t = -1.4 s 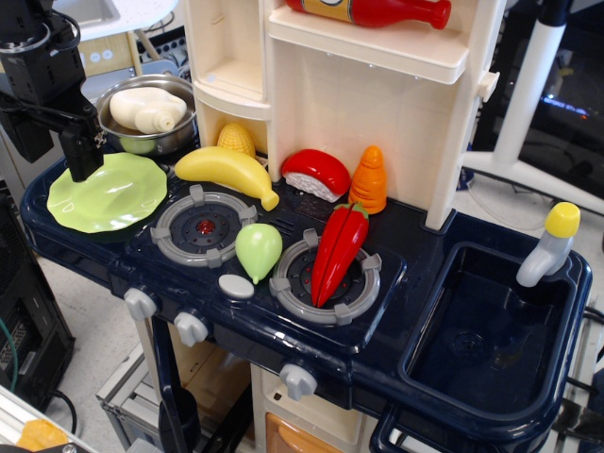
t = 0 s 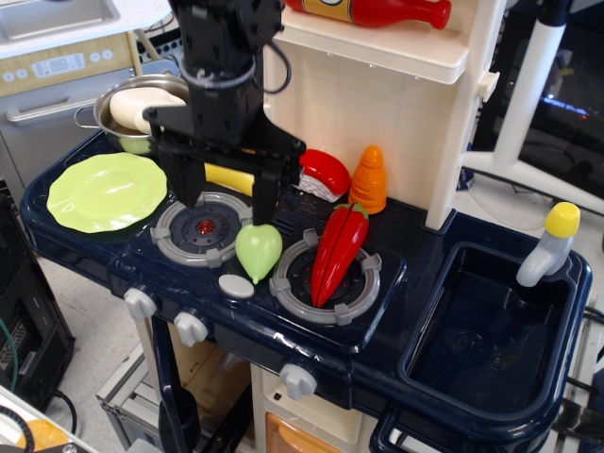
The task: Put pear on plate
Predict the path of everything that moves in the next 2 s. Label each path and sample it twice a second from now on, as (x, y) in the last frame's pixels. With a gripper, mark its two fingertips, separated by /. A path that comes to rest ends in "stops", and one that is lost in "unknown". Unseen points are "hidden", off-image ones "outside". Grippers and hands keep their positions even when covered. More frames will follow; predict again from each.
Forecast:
light green toy pear: (259, 250) (259, 250) (256, 250) (195, 213) (135, 175)
black robot gripper: (189, 205)/(261, 223) (214, 245)/(283, 258) (226, 269)/(278, 277) (167, 228)/(215, 240) (107, 188)/(153, 204)

